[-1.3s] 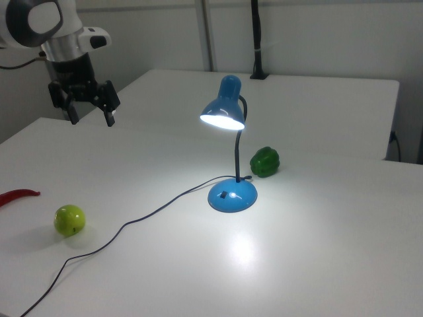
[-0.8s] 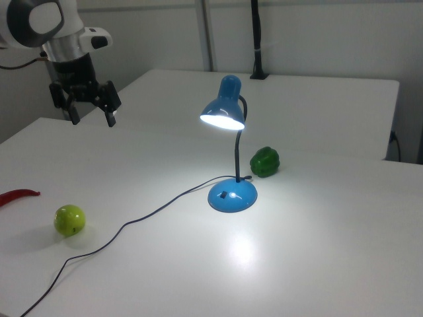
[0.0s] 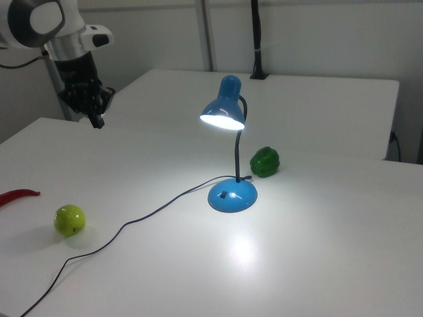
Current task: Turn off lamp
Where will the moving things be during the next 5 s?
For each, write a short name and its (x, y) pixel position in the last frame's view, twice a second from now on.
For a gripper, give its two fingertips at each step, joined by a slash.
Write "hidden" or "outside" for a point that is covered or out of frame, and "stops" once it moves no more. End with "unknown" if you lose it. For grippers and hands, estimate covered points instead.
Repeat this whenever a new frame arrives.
gripper: (103, 126)/(97, 126) (101, 128)/(101, 128) (108, 154)/(108, 154) (136, 194)/(136, 194) (171, 205)/(171, 205) (194, 207)/(193, 207) (208, 203)/(208, 203) (218, 195)/(218, 195) (223, 194)/(223, 194) stops

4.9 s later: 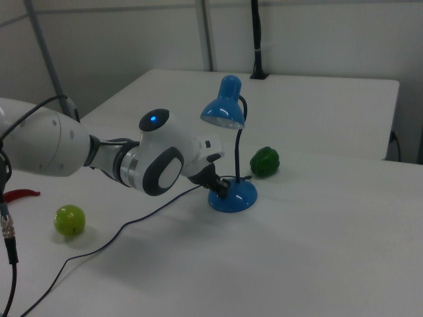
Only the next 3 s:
gripper: (223, 195)/(223, 195) (223, 198)/(223, 198) (209, 204)/(209, 204) (181, 204)/(177, 203) (155, 177)/(130, 168) (128, 137)/(101, 126) (114, 134)/(85, 127)

